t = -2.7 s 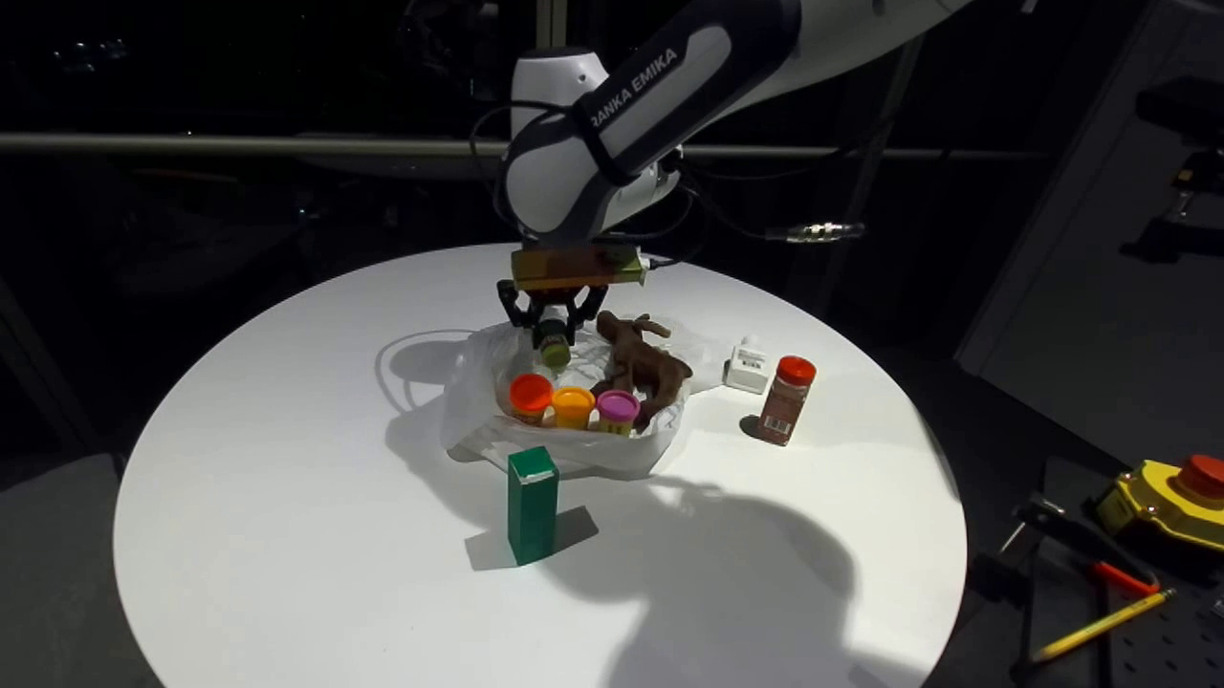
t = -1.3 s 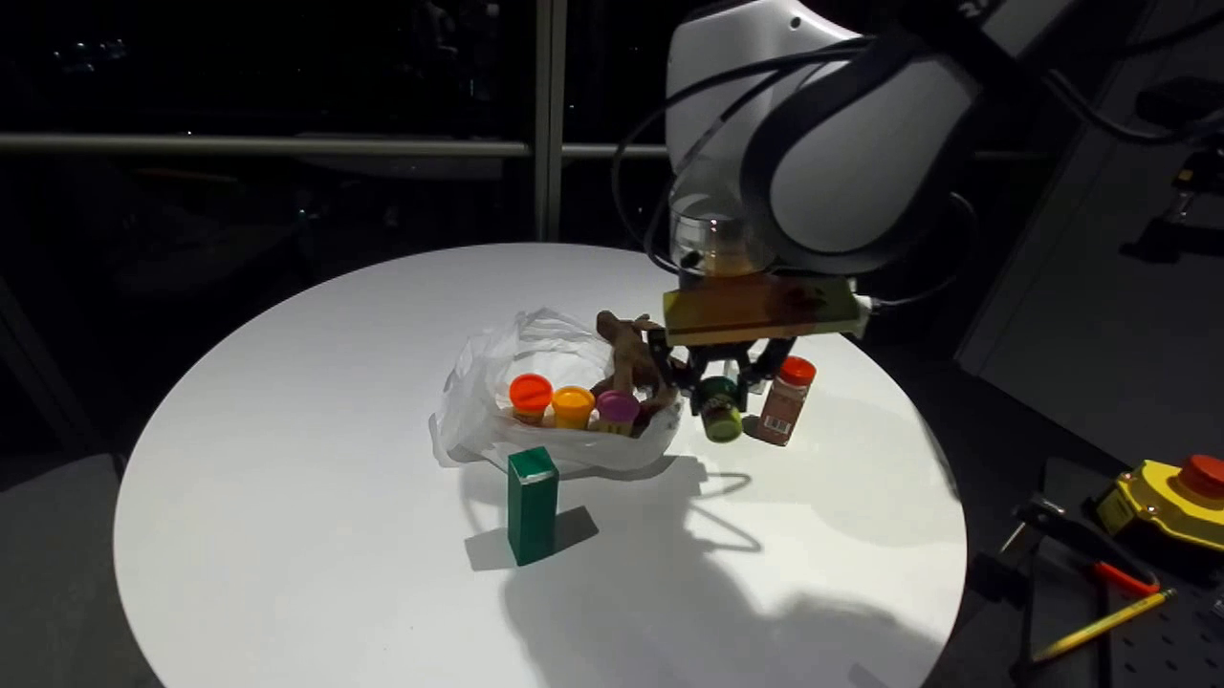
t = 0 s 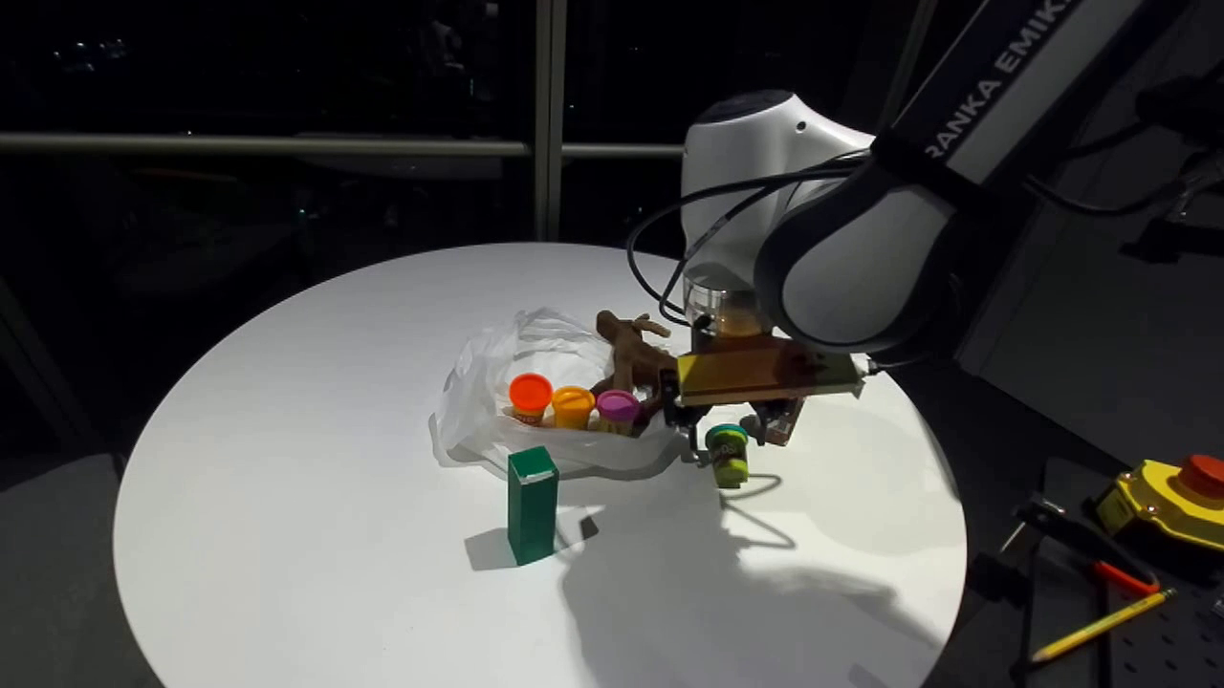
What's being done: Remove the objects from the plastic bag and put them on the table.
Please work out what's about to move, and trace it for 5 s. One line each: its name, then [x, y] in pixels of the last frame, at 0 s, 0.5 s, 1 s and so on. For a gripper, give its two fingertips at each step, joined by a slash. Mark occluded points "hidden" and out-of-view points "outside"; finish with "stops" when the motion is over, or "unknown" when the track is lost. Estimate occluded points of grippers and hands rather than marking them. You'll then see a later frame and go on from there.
play-doh tub with red lid: [530, 399] [530, 399] [530, 399] [530, 399] [530, 399] [530, 399] [530, 399] [530, 399] [534, 398] [554, 389] [591, 375]
gripper: [756, 439]/[696, 445] [705, 365]/[629, 368] [622, 359]/[548, 370] [578, 375]/[511, 398] [555, 369]/[490, 393] [566, 362]/[505, 386] [565, 364]/[503, 388] [566, 375]/[503, 401] [566, 385]/[515, 406] [557, 385]/[523, 399] [579, 309]/[543, 319]

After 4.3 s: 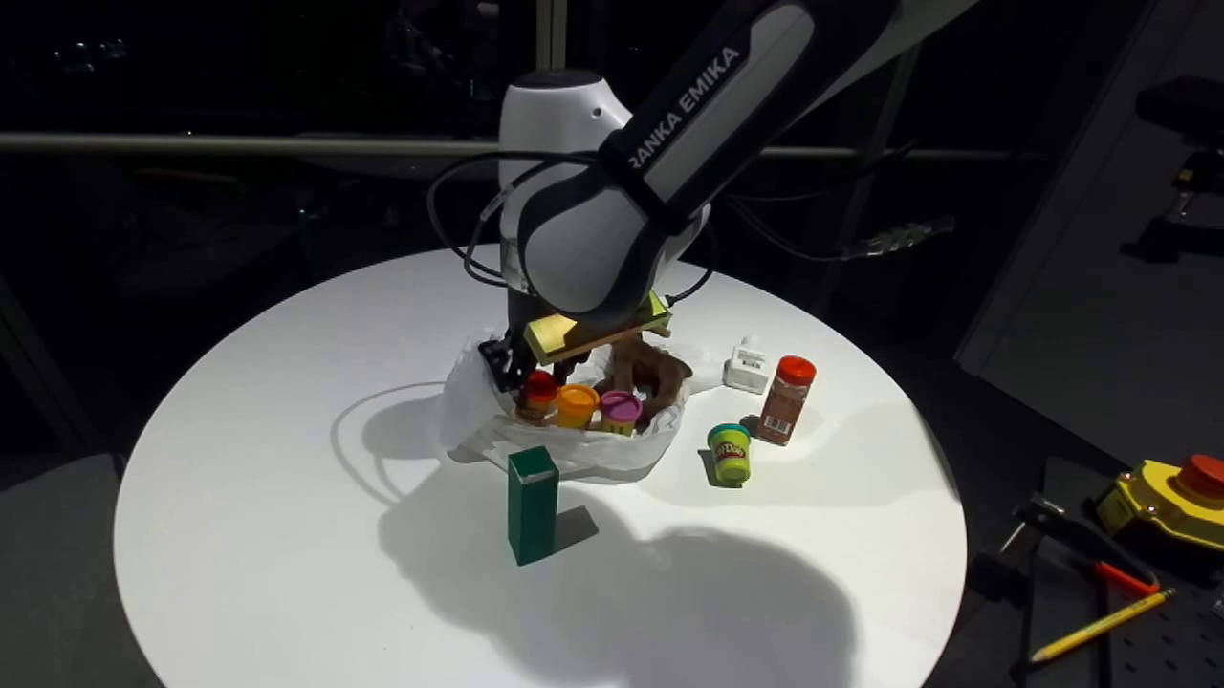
play-doh tub with red lid: [537, 396] [574, 381] [610, 367] [638, 374] [632, 465] [626, 511] [626, 534] stops
gripper: [557, 389]/[522, 404] [560, 351]/[525, 363] [623, 291]/[585, 304] [663, 362]/[619, 381] [656, 457]/[611, 478] [647, 502]/[602, 526] [655, 514]/[612, 541] [659, 518]/[604, 555] [672, 463]/[596, 509] [652, 384]/[575, 411] [618, 387]/[547, 411]

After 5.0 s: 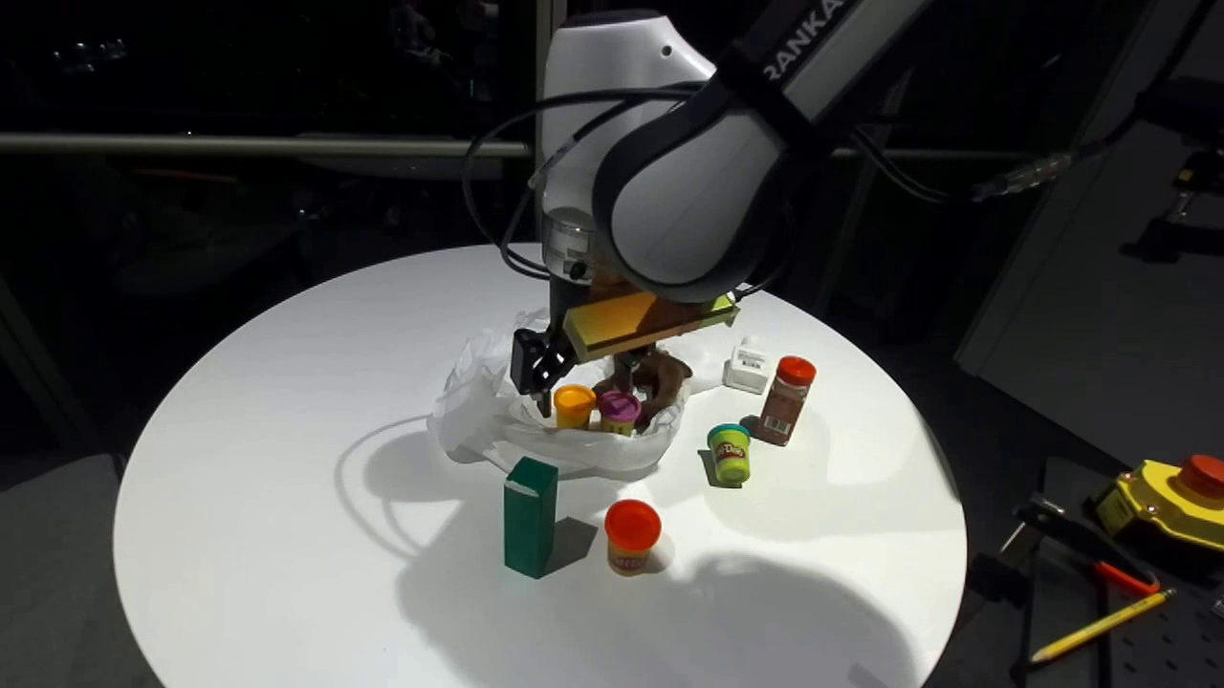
gripper: [618, 387]/[547, 411] [590, 388]/[525, 416] [587, 369]/[525, 396] [596, 377]/[540, 409] [590, 387]/[551, 410] [591, 373]/[563, 389] [599, 309]/[572, 321] [600, 343]/[545, 366] [619, 364]/[560, 392] [617, 377]/[560, 406] [619, 386]/[567, 413]

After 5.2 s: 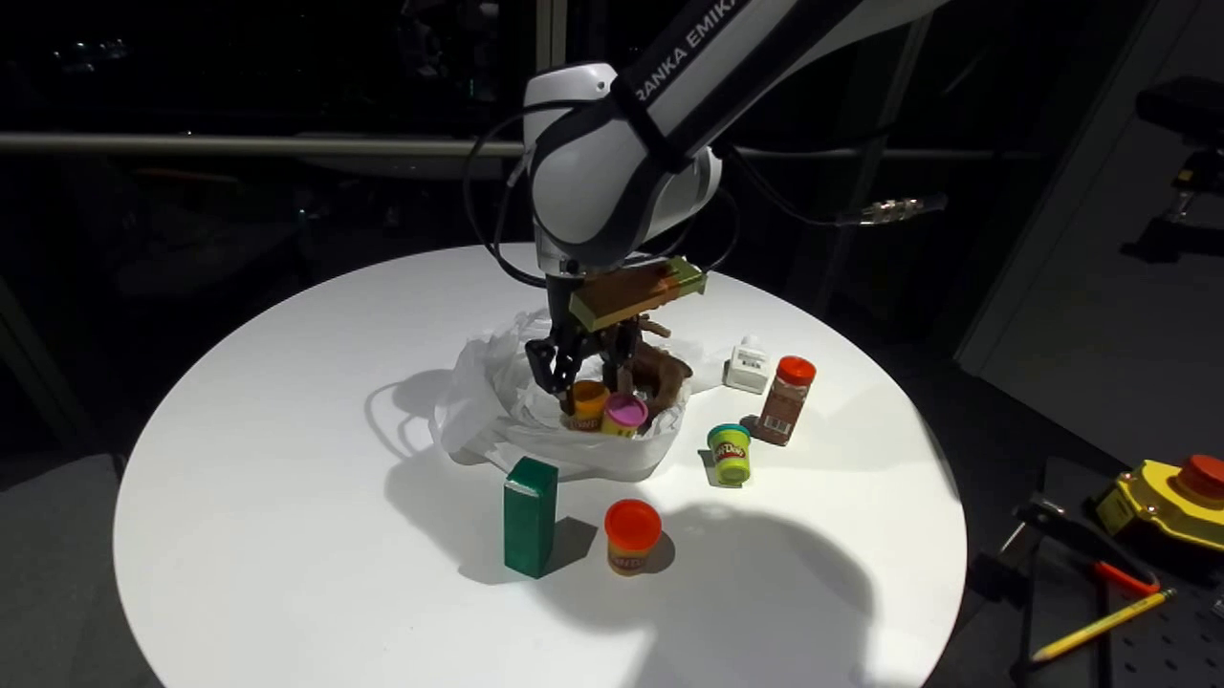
play-doh tub with orange lid: [589, 405] [585, 379] [610, 349] [664, 384] [694, 452] [701, 485] stops
gripper: [611, 391]/[571, 411] [600, 378]/[567, 392] [620, 315]/[583, 324] [704, 376]/[662, 391] [722, 447]/[679, 465] [720, 477]/[679, 496] [726, 447]/[652, 473] [679, 383]/[606, 402] [653, 400]/[587, 422] [641, 408]/[577, 430] [647, 410]/[588, 430]

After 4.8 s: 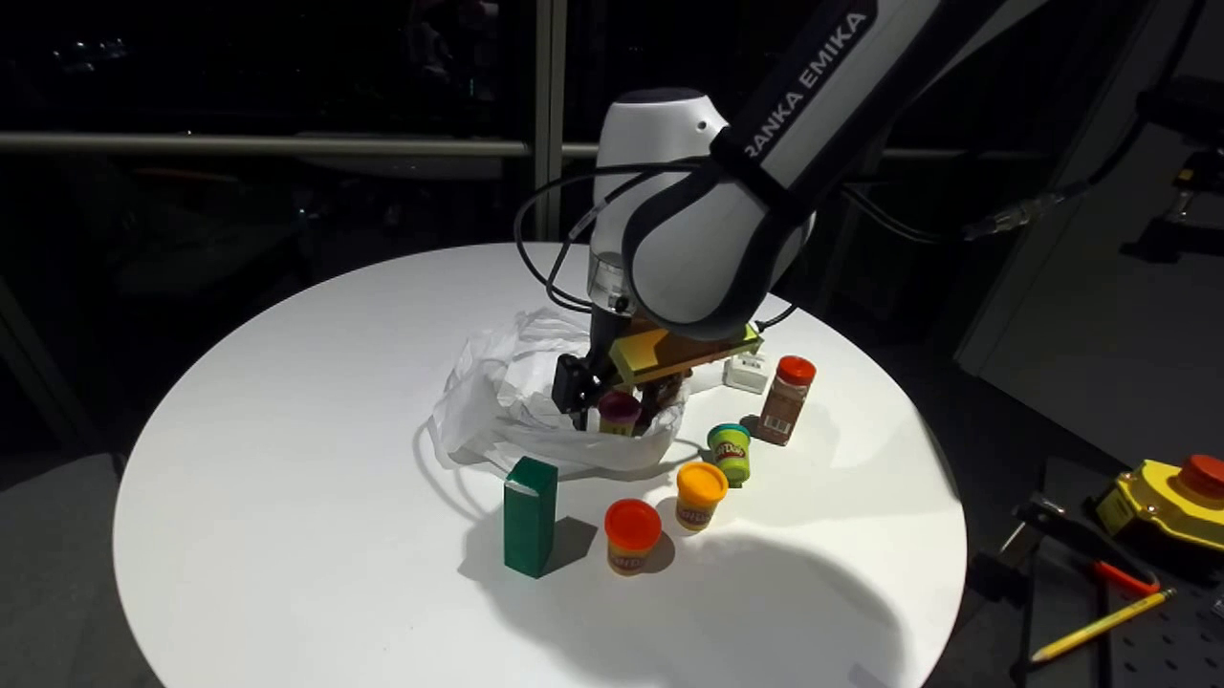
play-doh tub with orange lid: [700, 495] [700, 495] [700, 495] [700, 495] [700, 495] [700, 495] [699, 495] [691, 489] [680, 479] [673, 470] [673, 470]
play-doh tub with pink lid: [618, 417] [619, 415] [631, 376] [666, 360] [739, 409] [767, 480] [767, 504] [761, 508] stops
gripper: [645, 409]/[582, 430] [636, 416]/[599, 430] [639, 388]/[606, 400] [679, 343]/[642, 351] [760, 409]/[718, 419] [781, 483]/[740, 492] [784, 507]/[744, 518] [774, 511]/[736, 525] [774, 476]/[707, 502] [734, 398]/[667, 418] [698, 351]/[633, 363]

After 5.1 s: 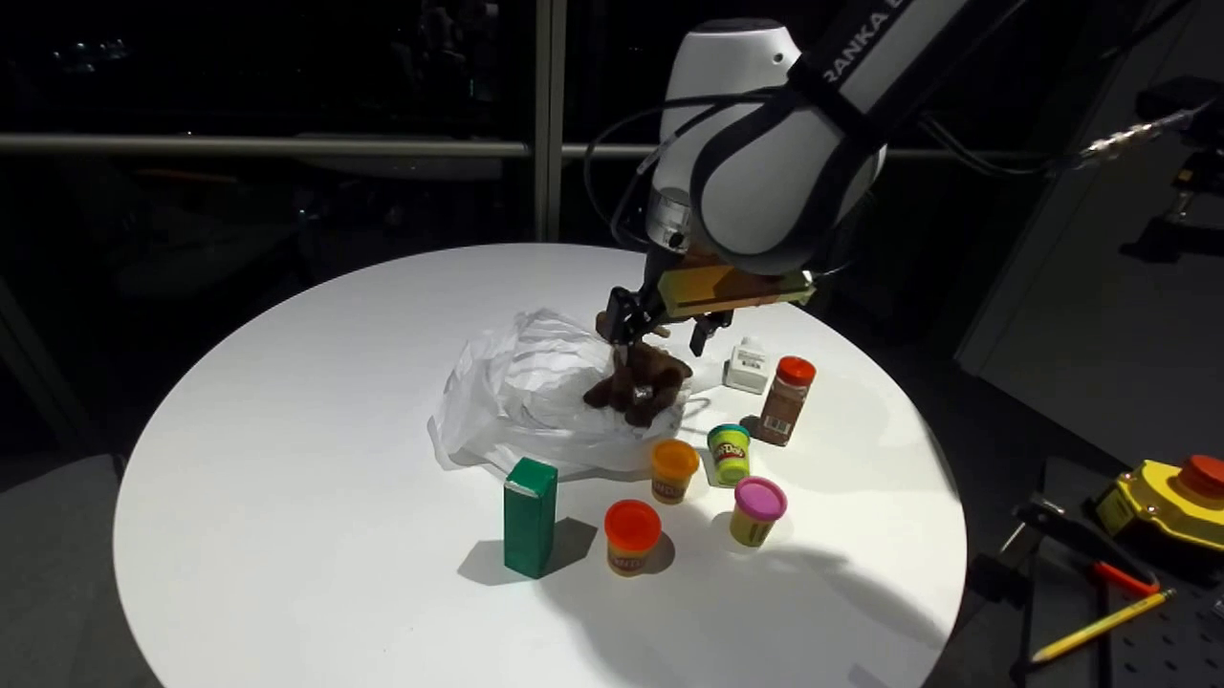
brown plush moose: [639, 369] [639, 369] [637, 361] [630, 352] [627, 306] [624, 257] [680, 249] [743, 281] [768, 342] [793, 416] [825, 463]
gripper: [693, 352]/[630, 363] [668, 357]/[611, 373] [669, 352]/[616, 374] [654, 346]/[627, 359] [639, 302]/[630, 306] [622, 247]/[612, 250] [698, 226]/[687, 230] [763, 253]/[750, 257] [790, 316]/[776, 319] [818, 402]/[802, 406] [863, 452]/[847, 456]

